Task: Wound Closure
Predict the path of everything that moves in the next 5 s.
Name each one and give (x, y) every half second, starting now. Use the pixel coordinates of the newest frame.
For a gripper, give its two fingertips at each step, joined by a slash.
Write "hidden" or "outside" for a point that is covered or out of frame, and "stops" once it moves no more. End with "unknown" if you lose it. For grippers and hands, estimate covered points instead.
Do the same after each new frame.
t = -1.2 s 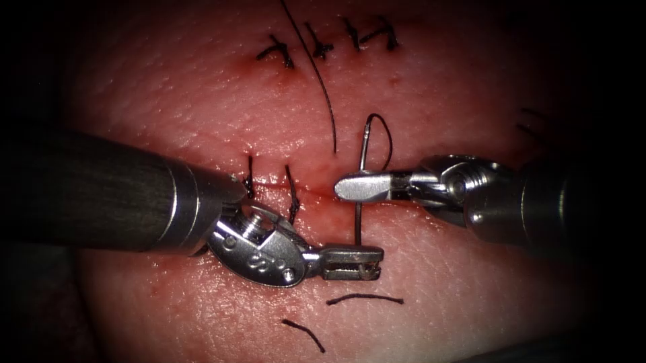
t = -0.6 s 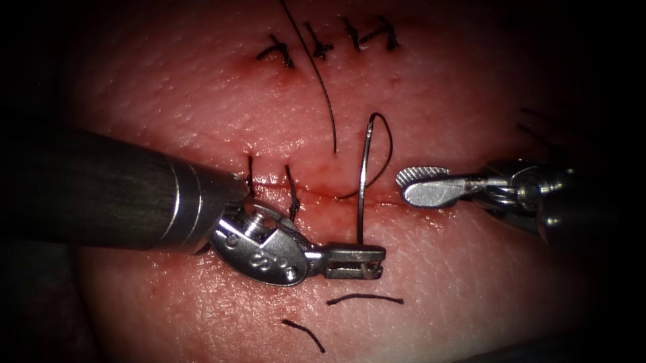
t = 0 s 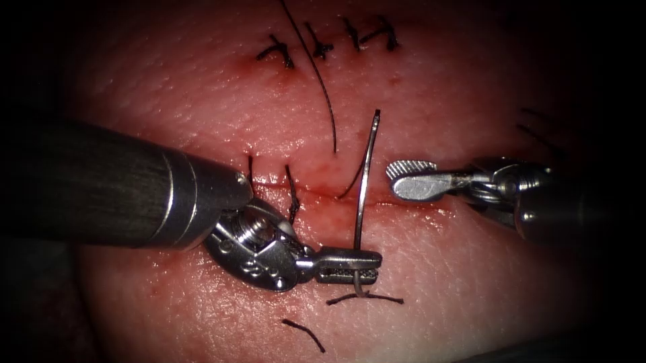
curved suture needle: (363, 202) (365, 200) (367, 198) (370, 197) (373, 199) (376, 201) (383, 209) (389, 217) (391, 228) (383, 238) (385, 240)
left gripper: (381, 259)/(376, 277) (383, 256)/(379, 274) (386, 252)/(382, 270) (382, 246)/(378, 271) (368, 235)/(365, 278) (354, 225)/(351, 285) (351, 215)/(349, 251) (347, 206)/(346, 216) (342, 204)/(340, 213) (338, 201)/(335, 210) (340, 195)/(337, 203)
right gripper: (392, 188)/(388, 168) (372, 182)/(370, 165) (352, 176)/(352, 161) (342, 171)/(343, 159) (346, 169)/(347, 158) (350, 166)/(351, 157) (358, 166)/(359, 153) (366, 165)/(366, 148) (366, 171)/(366, 154) (356, 177)/(356, 159) (357, 178)/(357, 160)

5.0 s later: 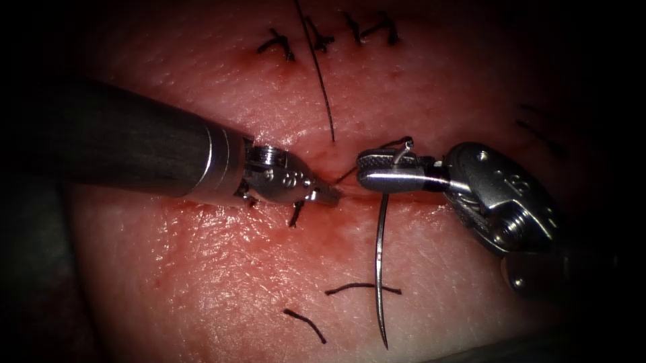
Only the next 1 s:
left gripper: (340, 195)/(337, 203) (337, 183)/(334, 189) (328, 189)/(325, 194)

